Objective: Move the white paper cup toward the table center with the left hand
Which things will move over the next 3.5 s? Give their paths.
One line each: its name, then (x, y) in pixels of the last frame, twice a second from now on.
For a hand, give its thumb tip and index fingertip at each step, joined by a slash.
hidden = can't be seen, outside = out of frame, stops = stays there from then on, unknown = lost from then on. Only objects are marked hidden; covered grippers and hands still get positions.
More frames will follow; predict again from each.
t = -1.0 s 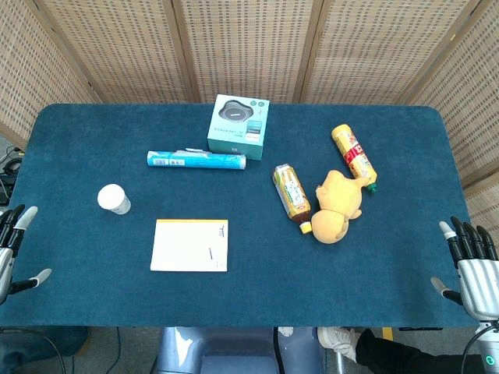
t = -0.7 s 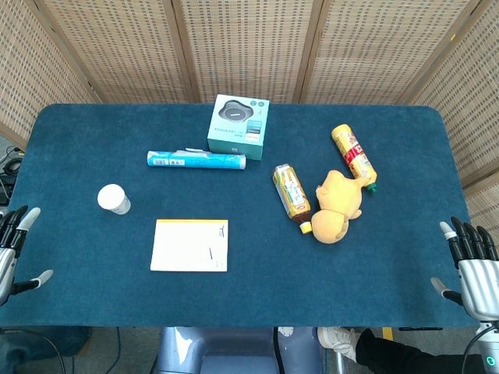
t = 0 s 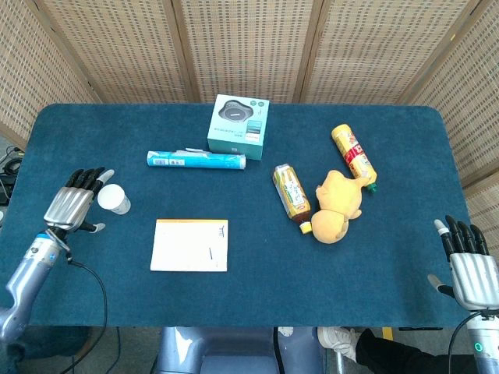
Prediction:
white paper cup: (114, 199) (114, 199) (113, 202) (141, 199) (182, 200) (194, 205) (189, 203) (188, 203)
left robot hand: (103, 225)/(112, 171) (115, 220)/(126, 170) (119, 210)/(122, 192) (145, 208)/(150, 188) (186, 210)/(193, 192) (198, 214)/(205, 196) (192, 214)/(204, 183) (191, 217)/(209, 168)
right robot hand: (430, 277)/(437, 221) (432, 274)/(439, 220) (432, 273)/(441, 218) (431, 273)/(439, 218) (435, 270)/(445, 215) (438, 268)/(451, 213) stops

